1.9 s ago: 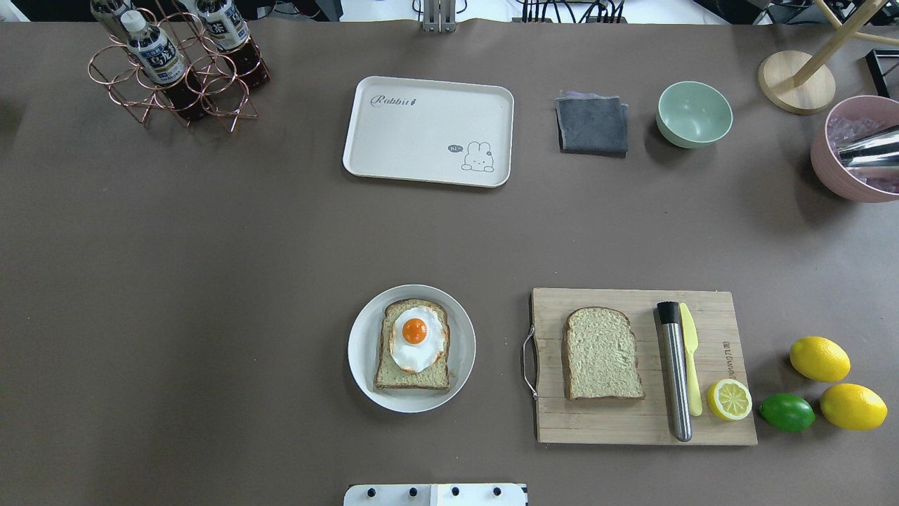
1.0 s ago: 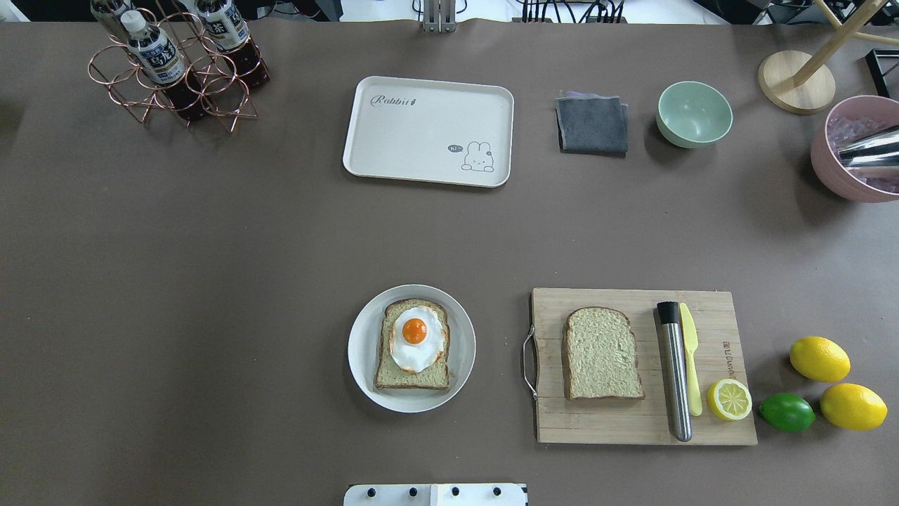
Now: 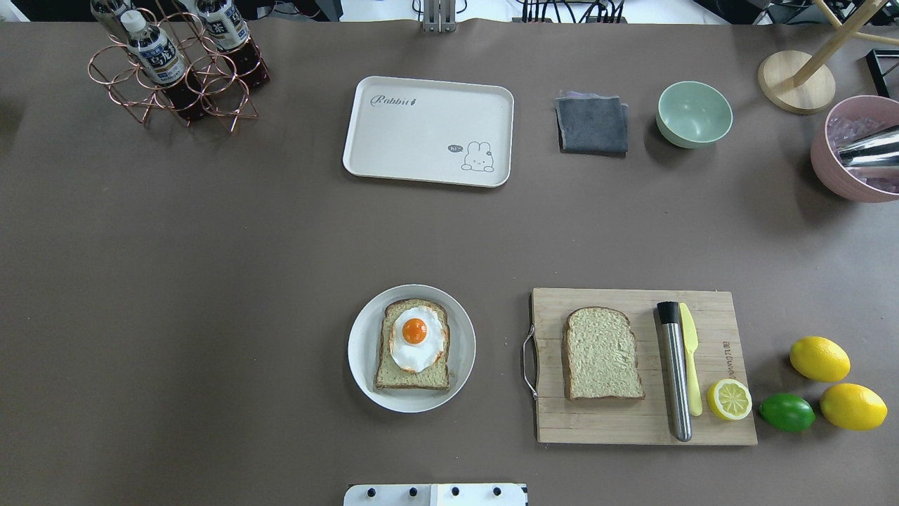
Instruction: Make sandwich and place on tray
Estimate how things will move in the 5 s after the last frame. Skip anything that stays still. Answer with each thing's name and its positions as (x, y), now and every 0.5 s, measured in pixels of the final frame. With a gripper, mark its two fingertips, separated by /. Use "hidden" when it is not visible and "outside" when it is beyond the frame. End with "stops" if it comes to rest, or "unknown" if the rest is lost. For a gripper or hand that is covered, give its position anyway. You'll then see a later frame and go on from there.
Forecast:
robot's right gripper: outside outside outside (799, 272)/(847, 273) (688, 292)/(738, 298) (619, 324)/(663, 331) (601, 345)/(637, 349) (604, 350)/(639, 353) (610, 351)/(639, 355) (612, 351)/(639, 355) (617, 353)/(627, 355)

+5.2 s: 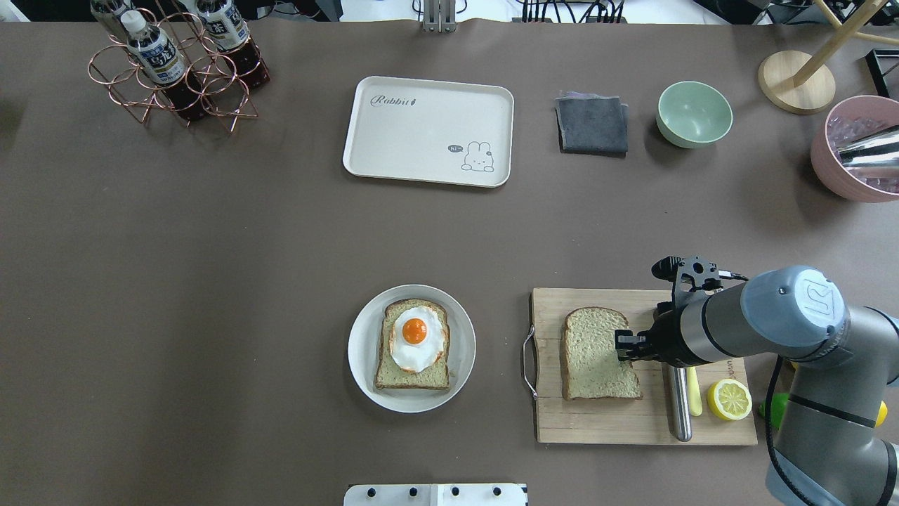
plain bread slice: (600, 353) (582, 354) (526, 345) (471, 339) (446, 338) (420, 336) (413, 335) stops
robot's left gripper: outside outside outside outside outside outside outside outside outside outside outside/(46, 222)
robot's right gripper: (616, 356)/(619, 356) (564, 344)/(568, 344) (506, 340)/(509, 341) (447, 344)/(450, 344) (434, 338)/(437, 338) (437, 333)/(440, 334) (438, 333)/(440, 334) (435, 337)/(438, 338) (426, 332)/(452, 338) (462, 285)/(509, 300) (557, 243)/(601, 259)

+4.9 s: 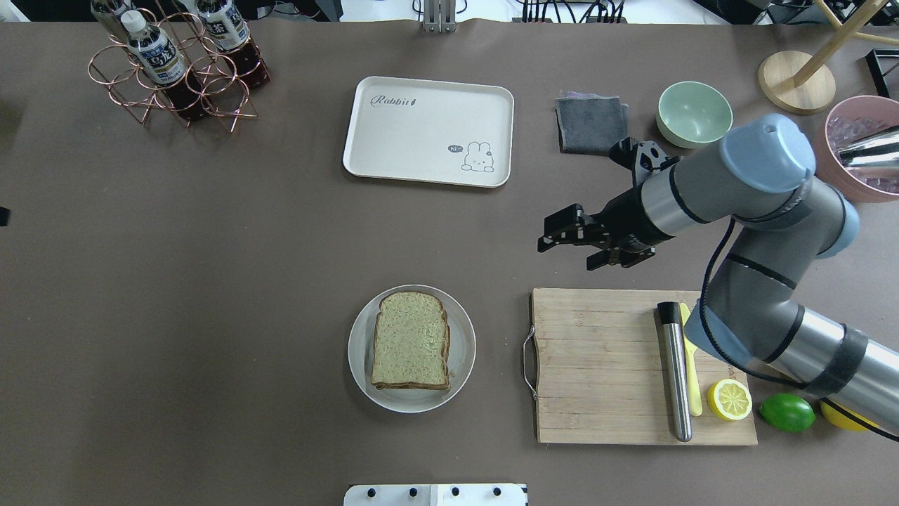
plain bread slice: (410, 340) (410, 340) (410, 340) (410, 340) (410, 340) (411, 340) (416, 338) (422, 319) (430, 279) (420, 194) (424, 134)
round white plate: (412, 349) (412, 349) (412, 349) (412, 349) (412, 349) (413, 348) (416, 348) (423, 328) (431, 287) (420, 205) (422, 145)
bread slice with egg topping: (413, 346) (413, 346) (413, 346) (413, 346) (413, 346) (414, 345) (418, 344) (424, 324) (431, 284) (422, 201) (425, 143)
robot's left gripper: outside/(0, 221) (151, 256)/(205, 248) (281, 314)/(334, 308) (317, 336)/(360, 333) (331, 344)/(364, 340) (341, 352)/(366, 350) (359, 353)/(361, 353) (371, 340)/(372, 340) (371, 297)/(372, 296) (361, 213)/(362, 213) (367, 149)/(368, 149)
robot's right gripper: (537, 248)/(582, 264) (635, 227)/(677, 240) (740, 242)/(782, 248) (804, 260)/(846, 261) (866, 262)/outside (892, 259)/outside stops

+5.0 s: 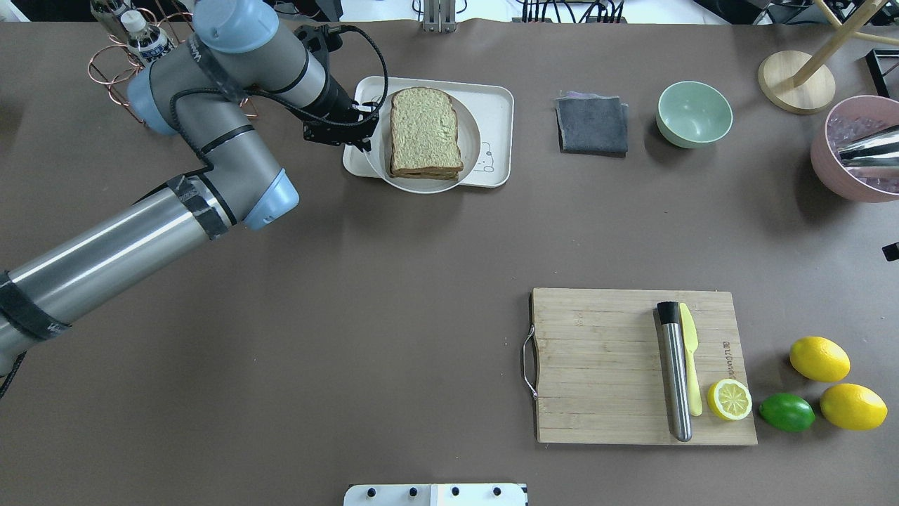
plain bread slice: (424, 129) (435, 109) (435, 106) (435, 108) (433, 112) stops
round white plate: (423, 141) (431, 120) (431, 116) (430, 118) (428, 122) stops
bread slice with egg topping: (426, 138) (434, 118) (434, 114) (434, 117) stops
robot's left gripper: (369, 145)/(370, 145) (381, 123)/(382, 123) (381, 119)/(382, 119) (381, 123)/(382, 123) (370, 131)/(382, 129) (339, 144)/(374, 136) (274, 159)/(315, 153) (124, 146)/(176, 157) outside outside outside
robot's right gripper: (886, 255)/outside (892, 251)/outside (892, 252)/outside (889, 252)/outside (889, 250)/outside (888, 250)/outside (897, 248)/outside outside outside outside outside

